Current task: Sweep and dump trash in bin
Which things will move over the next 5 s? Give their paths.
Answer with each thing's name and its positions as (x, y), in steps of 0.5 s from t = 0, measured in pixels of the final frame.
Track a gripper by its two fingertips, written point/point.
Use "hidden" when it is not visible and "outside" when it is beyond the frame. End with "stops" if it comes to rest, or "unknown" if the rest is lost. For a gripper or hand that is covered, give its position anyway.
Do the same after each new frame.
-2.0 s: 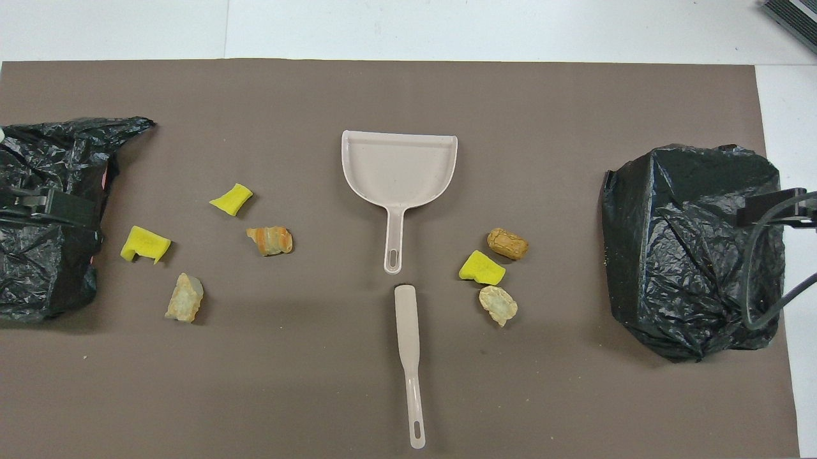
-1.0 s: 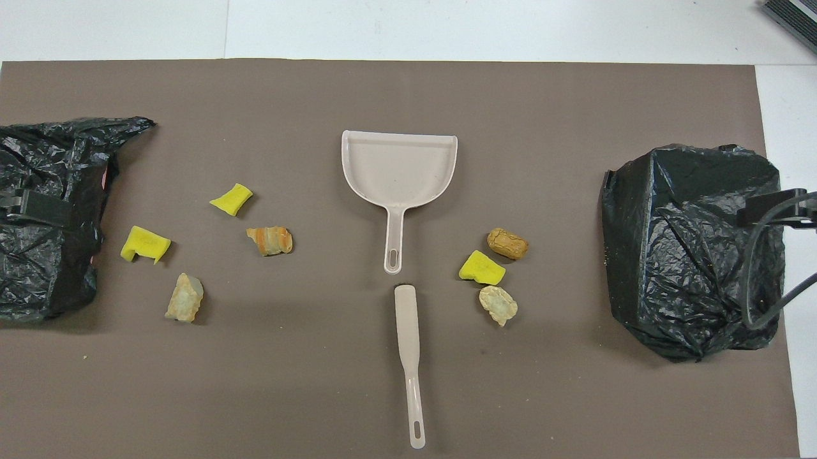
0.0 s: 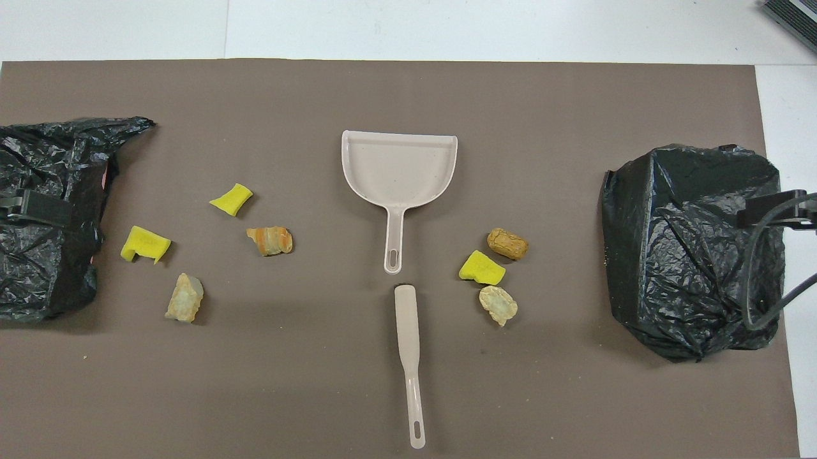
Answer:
beige hand brush: (410, 360) (410, 360) (410, 360) (410, 360) (410, 360) (410, 360) (410, 360) (410, 360) (406, 357) (380, 345) (354, 341)
robot's left gripper: (69, 223)/outside (58, 226)/outside (63, 236)/outside (178, 288)/(107, 271) (319, 332)/(256, 317) (417, 384)/(362, 374) (444, 403)/(394, 394) (433, 389)/(385, 381) (424, 385)/(403, 382) (401, 371)/(387, 371) (360, 369)/(346, 371)

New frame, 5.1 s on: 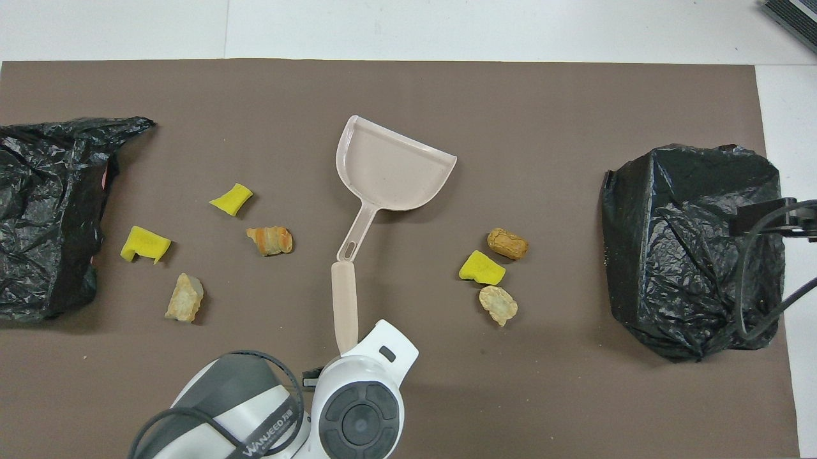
beige dustpan: (389, 173) (389, 174) (384, 179) (382, 182) (382, 182) (382, 182) (382, 182) (382, 182) (386, 177) (410, 175) (416, 213)
beige hand brush: (347, 340) (319, 319) (340, 335) (322, 324) (230, 293) (188, 310) (162, 337) (213, 333) (233, 303) (161, 270) (111, 253)
pale bread chunk: (185, 298) (185, 298) (185, 298) (185, 298) hidden hidden (185, 298) (240, 288) (268, 276) stops
robot's left gripper: (358, 368)/(343, 369) (321, 342)/(306, 340) (353, 363)/(338, 361) (334, 345)/(319, 346) (250, 308)/(236, 312) (162, 333)/(147, 340) (167, 358)/(153, 365) (225, 353)/(211, 356) (253, 329)/(239, 331) (161, 296)/(146, 295) (94, 275)/(80, 273)
robot's right gripper: (813, 232)/(738, 226) (807, 232)/(733, 227) (703, 242)/(633, 226) (659, 238)/(592, 224) (526, 235)/(465, 228) (418, 253)/(368, 246) (404, 255)/(357, 249) (394, 252)/(366, 249) (394, 246)/(378, 245) (462, 223)/(445, 230) (496, 247)/(488, 263)

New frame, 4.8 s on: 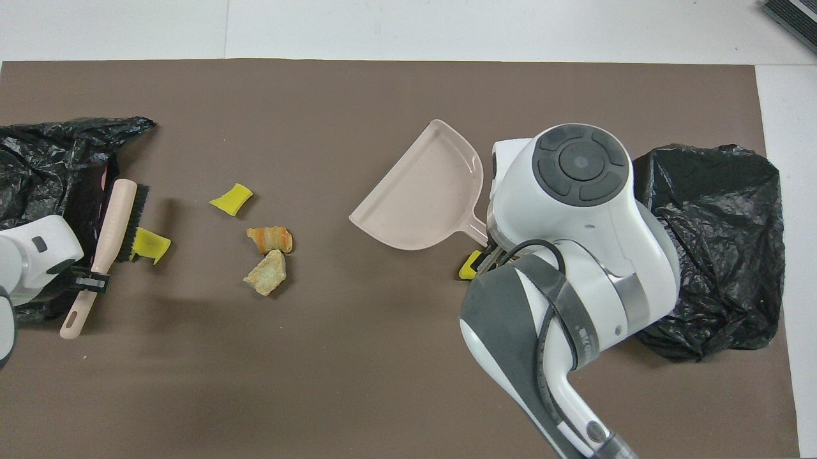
beige dustpan: (429, 198) (387, 245) (362, 254) (347, 261) stops
beige hand brush: (105, 252) (125, 254) (178, 258) (247, 276) (322, 314) (266, 276) (238, 232) (256, 245) (280, 278) (263, 274) (258, 272)
small yellow sponge piece: (232, 199) (232, 199) (247, 198) (273, 202) (290, 205) (290, 205) (290, 205) (304, 221) (325, 234) (304, 229) (298, 228)
notched yellow-green sponge piece: (146, 244) (155, 252) (208, 257) (277, 271) (353, 293) (336, 288) (329, 286) stops
orange striped croissant piece: (271, 240) (271, 240) (271, 240) (305, 248) (368, 263) (361, 261) stops
pale bread chunk: (266, 273) (266, 273) (266, 273) (301, 287) (361, 297) (351, 297) stops
robot's left gripper: (103, 278)/(89, 275) (123, 276)/(110, 273) (179, 279)/(166, 277) (242, 295)/(229, 292) (323, 338)/(310, 333) (270, 308)/(257, 304) (220, 250)/(208, 244) (241, 258)/(231, 251) (281, 307)/(270, 302) (268, 299)/(256, 296) (257, 295)/(245, 293)
robot's right gripper: (504, 241)/(492, 255) (457, 256)/(452, 272) (424, 270)/(419, 286) (418, 275)/(413, 291) stops

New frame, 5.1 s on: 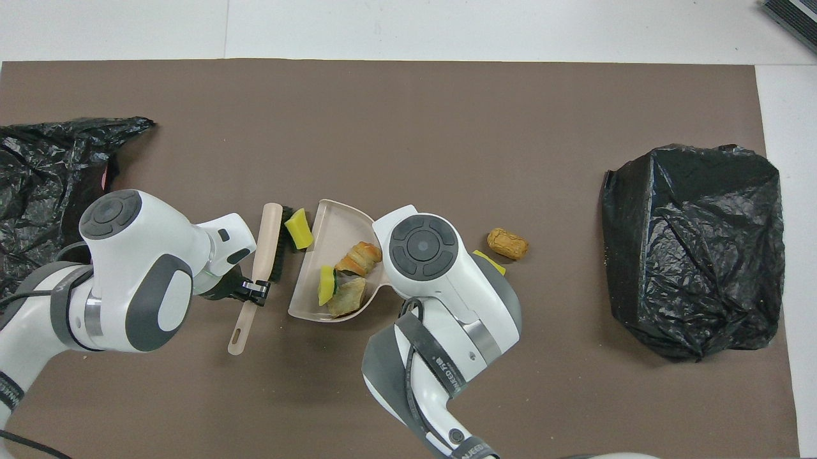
beige dustpan: (345, 263) (346, 263) (347, 263) (349, 261) (371, 249) (457, 231) (606, 203) (729, 220) (756, 237) (759, 250) (749, 262)
beige hand brush: (259, 273) (305, 299) (341, 318) (321, 299) (292, 287) (278, 305) (321, 356) (348, 387) stops
small yellow sponge piece: (299, 228) hidden hidden (338, 229) (352, 217) (443, 200) (591, 171) (710, 192) (709, 213) (676, 212) (667, 209)
notched yellow-green sponge piece: (328, 284) hidden hidden (342, 283) (350, 270) (439, 254) (586, 226) (702, 244) (691, 261) (665, 266) (664, 264)
orange striped croissant piece: (359, 259) (365, 260) (369, 261) (365, 258) (382, 248) (474, 230) (620, 204) (738, 219) (734, 232) (695, 234) hidden
pale bread chunk: (346, 295) hidden hidden (352, 292) (366, 283) (456, 270) (597, 248) (714, 263) (725, 276) (702, 288) (674, 297)
robot's left gripper: (261, 297)/(249, 295) (309, 321)/(296, 320) (352, 345)/(337, 344) (332, 325)/(317, 325) (299, 311)/(284, 311) (277, 323)/(262, 325) (334, 381)/(319, 382) (358, 414)/(345, 414) (360, 413)/(338, 415) (360, 365)/(310, 372) (295, 295)/(240, 296)
robot's right gripper: (420, 277)/(415, 293) (421, 277)/(416, 294) (421, 278)/(416, 294) (421, 278)/(416, 294) (441, 264)/(435, 281) (538, 252)/(533, 270) (724, 227)/(717, 246) outside outside outside outside

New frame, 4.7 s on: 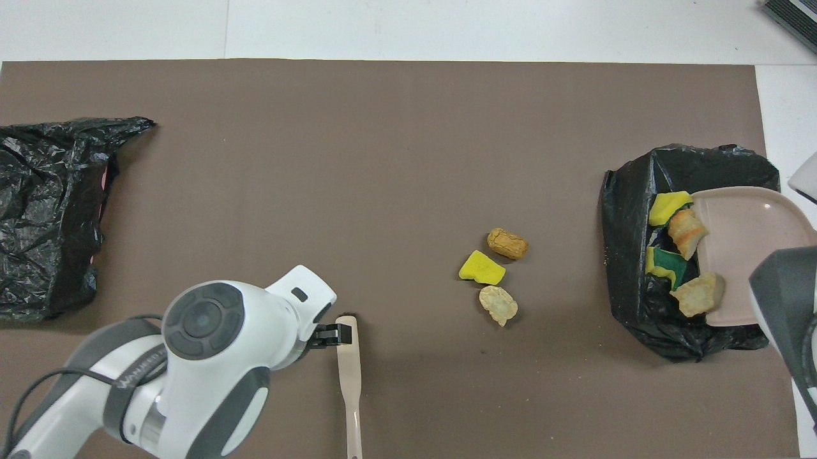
beige dustpan: (762, 256) (740, 266) (559, 222) (440, 192) (365, 189) (348, 182) stops
pale bread chunk: (697, 295) (659, 298) hidden (663, 301) stops
robot's left gripper: (337, 337)/(285, 341) (263, 264)/(206, 261) (159, 217)/(98, 217) (107, 214)/(42, 220) (108, 214)/(42, 219) (104, 216)/(38, 219) (102, 217)/(35, 220) (94, 226)/(25, 223) (97, 231)/(26, 225) (113, 234)/(44, 225) (193, 232)/(132, 214)
robot's right gripper: outside outside (649, 276)/(632, 293) (454, 259)/(436, 265) (362, 260)/(345, 261) (359, 247)/(342, 247) (370, 232)/(332, 235) (390, 257)/(335, 264) (388, 359)/(330, 371) (380, 417)/(328, 432) (378, 422)/(327, 435)

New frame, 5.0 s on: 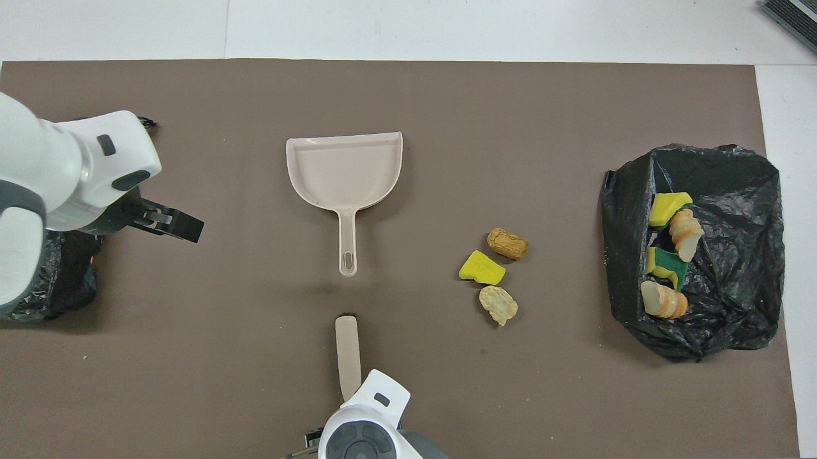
beige dustpan: (345, 179) (345, 179) (345, 179) (345, 179) (345, 178) (341, 166) (333, 159) (349, 190) (372, 244) (388, 274) (391, 276)
beige hand brush: (351, 390) (351, 390) (351, 390) (348, 394) (387, 371) (489, 344) (563, 303) (564, 291) (542, 299) (516, 310) (497, 313)
yellow sponge wedge: (481, 268) (481, 268) (481, 268) (481, 268) (481, 268) (481, 268) (481, 268) (481, 268) (474, 273) (464, 277) (455, 276)
brown fried nugget: (507, 242) (507, 242) (507, 242) (507, 242) (507, 242) (507, 242) (507, 242) (507, 242) (494, 247) (476, 249) (458, 243)
pale oval food piece: (498, 305) (498, 305) (498, 305) (498, 305) (498, 305) (498, 305) (498, 305) (498, 305) (496, 305) (485, 308) (468, 305)
robot's left gripper: (191, 232)/(129, 215) (267, 226)/(215, 206) (333, 229)/(283, 217) (365, 237)/(317, 234) (361, 240)/(342, 239) (349, 233)/(333, 231) (299, 223)/(285, 215) (287, 230)/(280, 215) (301, 269)/(300, 252) (320, 303)/(316, 287) (332, 309)/(327, 293)
robot's right gripper: (378, 422)/(327, 435) (370, 430)/(338, 439) (359, 436)/(345, 439) (379, 432)/(364, 436) (427, 418)/(411, 420) (509, 393)/(492, 397) (604, 320)/(588, 323) (591, 318)/(577, 322) (558, 340)/(544, 344) (526, 350)/(513, 353) (465, 357)/(452, 358)

